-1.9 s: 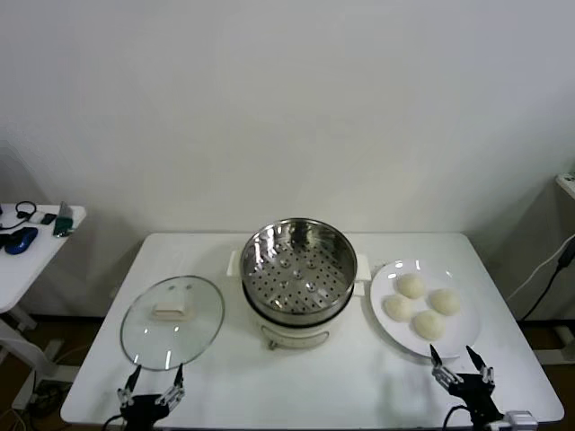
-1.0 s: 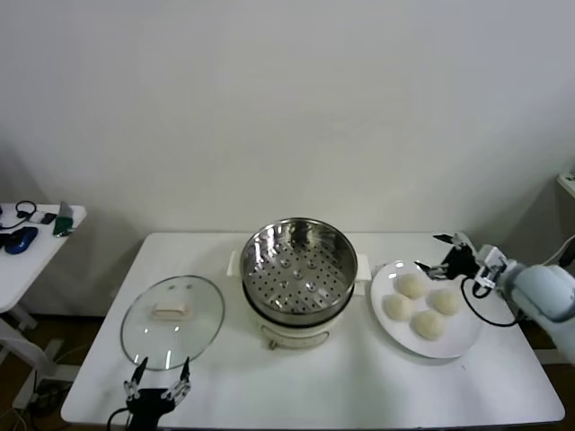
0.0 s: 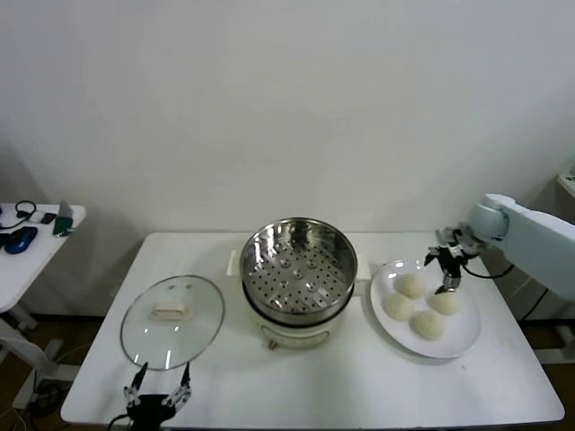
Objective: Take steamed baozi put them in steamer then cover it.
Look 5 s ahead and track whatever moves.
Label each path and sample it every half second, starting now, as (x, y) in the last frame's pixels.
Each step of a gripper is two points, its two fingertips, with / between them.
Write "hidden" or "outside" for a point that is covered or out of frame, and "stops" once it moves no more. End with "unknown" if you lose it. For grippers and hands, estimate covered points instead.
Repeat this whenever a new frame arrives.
white baozi: (411, 286) (411, 286) (409, 285) (407, 271) (361, 207) (311, 234) (301, 244) (297, 248) stops
robot's right gripper: (419, 263)/(428, 292) (409, 269)/(415, 297) (408, 272)/(413, 294) (400, 247)/(407, 268) (335, 200)/(354, 220) (296, 230)/(321, 239) (284, 244)/(309, 250) (290, 227)/(322, 236) (375, 225)/(400, 252) (398, 280)/(410, 312) (396, 287)/(403, 318)

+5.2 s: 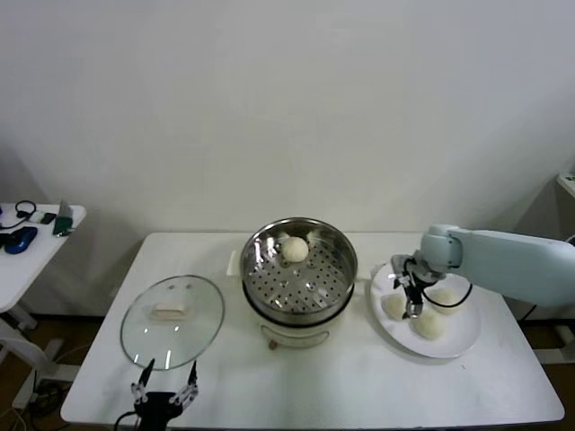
white baozi: (398, 307) (395, 301) (387, 242) (317, 230) (282, 256) (275, 269) stops
robot's right gripper: (395, 289)/(401, 319) (394, 289)/(398, 309) (384, 223)/(390, 244) (302, 216)/(310, 240) (276, 249)/(283, 271) (270, 259)/(276, 282) (285, 239)/(296, 270) (392, 246)/(405, 279) (422, 288)/(434, 321) (424, 304)/(434, 336) (422, 308)/(429, 332)

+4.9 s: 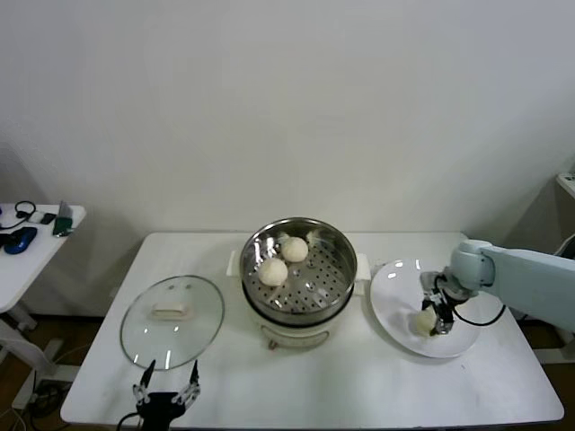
white baozi: (429, 322) (419, 283) (335, 224) (319, 255) (303, 286) (296, 298) stops
robot's right gripper: (422, 309)/(429, 334) (407, 263)/(418, 286) (317, 220)/(340, 238) (291, 282)/(319, 291) (283, 298)/(311, 305) (290, 275)/(325, 287) (387, 226)/(411, 254) (443, 262)/(458, 293) (448, 280)/(460, 310) (445, 285)/(453, 311) (438, 280)/(445, 302)

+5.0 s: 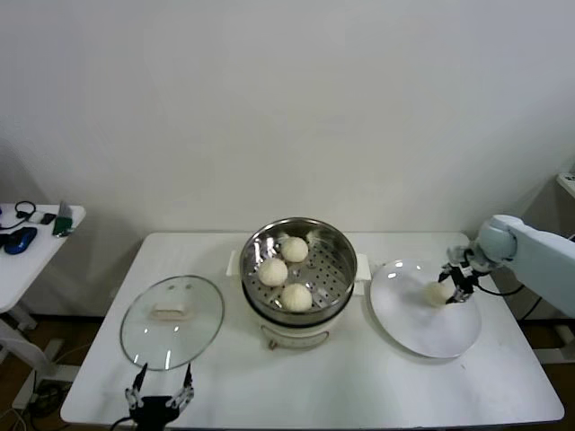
white baozi: (438, 294) (398, 245) (352, 224) (340, 242) (329, 261) (322, 272) stops
robot's left gripper: (146, 364)/(187, 363) (146, 360)/(187, 360) (144, 354)/(186, 354) (141, 353)/(182, 353) (139, 352)/(181, 352) (139, 349)/(181, 349) (141, 338)/(183, 339) (137, 319)/(180, 321) (124, 316)/(168, 321) (126, 310)/(155, 326) (153, 309)/(164, 327)
robot's right gripper: (438, 280)/(445, 302) (403, 222)/(411, 245) (335, 218)/(343, 243) (322, 251)/(332, 274) (319, 257)/(331, 285) (328, 206)/(333, 238) (376, 171)/(357, 198) (411, 188)/(382, 205) (451, 281)/(418, 288) (456, 320)/(421, 323) (456, 337)/(421, 338)

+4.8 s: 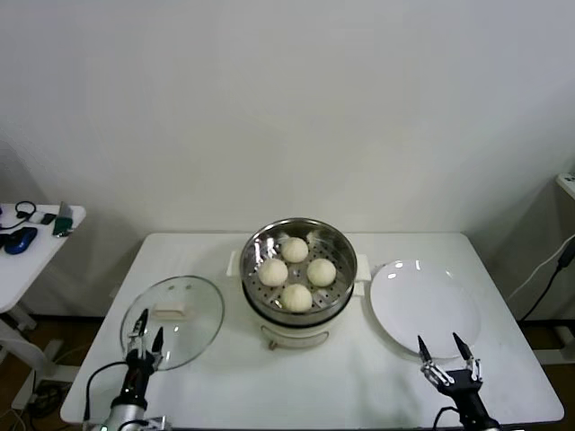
glass lid with white handle: (172, 322) (172, 322) (172, 322) (169, 322) (151, 300) (178, 276) (239, 260) (292, 250) (300, 261) (299, 266) (298, 266)
robot's left gripper: (146, 311)/(162, 328) (157, 301)/(166, 319) (162, 288)/(167, 303) (166, 297)/(167, 301) (154, 286)/(155, 288) (137, 232)/(138, 234) (213, 221)/(214, 223) (280, 219)/(280, 221) (298, 229)/(299, 232) (293, 234)/(293, 236) (294, 238)/(294, 241)
robot's right gripper: (457, 332)/(421, 334) (457, 342)/(421, 343) (458, 349)/(422, 350) (458, 348)/(422, 348) (460, 346)/(423, 346) (460, 347)/(422, 347) (459, 344)/(421, 345) stops

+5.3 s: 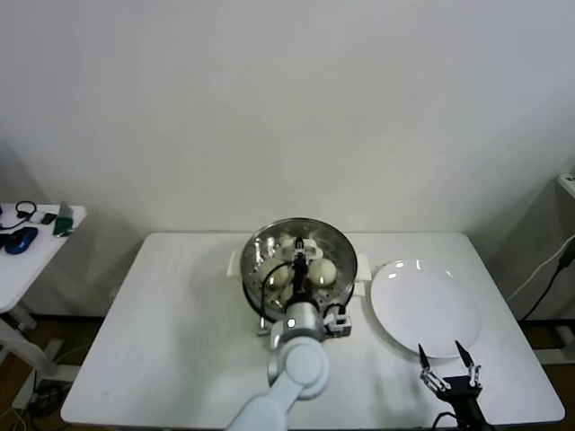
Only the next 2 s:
robot's left gripper: (296, 238)/(296, 243) (288, 237)/(294, 259) (225, 232)/(254, 255) (159, 282)/(200, 289) (150, 326)/(190, 326)
robot's right gripper: (459, 341)/(422, 343) (457, 341)/(420, 342) (454, 329)/(416, 330) (453, 323)/(416, 324) (453, 323)/(416, 323)

